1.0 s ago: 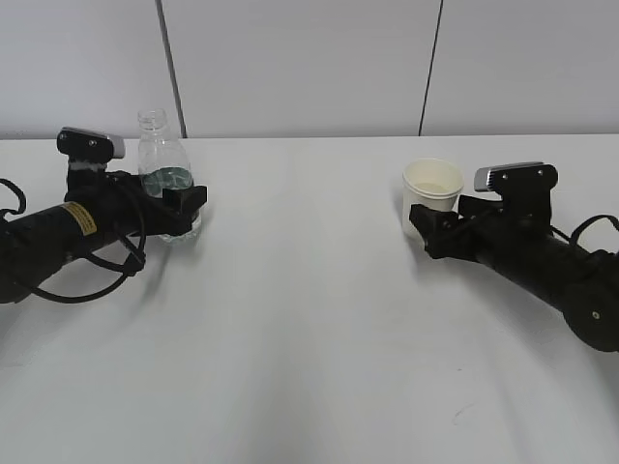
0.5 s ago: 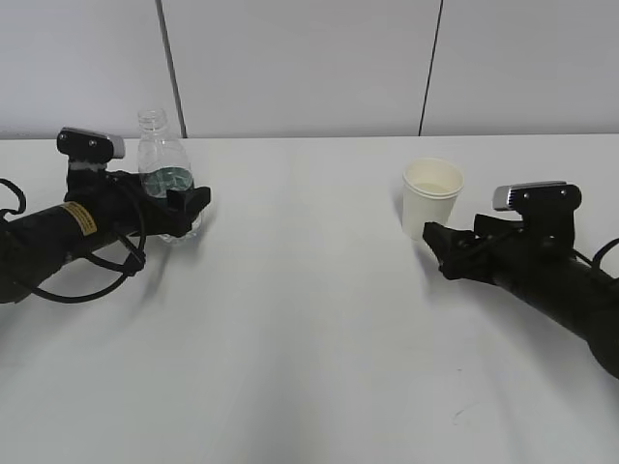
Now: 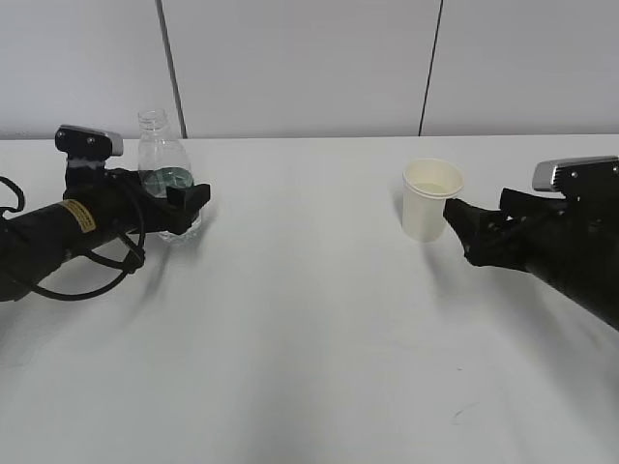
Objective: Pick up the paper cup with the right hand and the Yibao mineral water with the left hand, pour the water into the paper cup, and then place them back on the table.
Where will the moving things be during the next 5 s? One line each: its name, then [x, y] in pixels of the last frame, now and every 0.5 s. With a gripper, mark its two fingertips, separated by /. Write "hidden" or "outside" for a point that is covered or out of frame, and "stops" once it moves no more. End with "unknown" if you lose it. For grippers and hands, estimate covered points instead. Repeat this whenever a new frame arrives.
clear water bottle with green label: [168, 178] [168, 178] [162, 178] [156, 178] [150, 178] [168, 171] stops
robot's left gripper: [167, 181]/[203, 191] [158, 157]/[195, 168] [148, 135]/[187, 145] [117, 101]/[160, 108] [69, 102]/[117, 103] [123, 71]/[168, 66] [100, 12]/[148, 7] [60, 13]/[108, 7] [23, 55]/[72, 50] [7, 87]/[56, 86] outside
robot's right gripper: [450, 210]/[499, 201] [459, 195]/[510, 185] [467, 175]/[518, 165] [475, 112]/[525, 107] [513, 44]/[569, 40] outside [534, 26]/[593, 21] [532, 19]/[591, 15] [547, 54]/[608, 48] [570, 29]/outside outside

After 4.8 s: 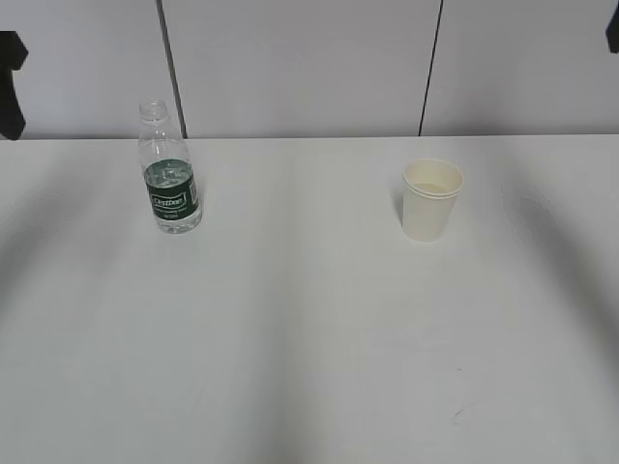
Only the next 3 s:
robot's left gripper: outside/[13, 126] outside outside stops
robot's right gripper: [617, 34]/outside outside outside outside stops

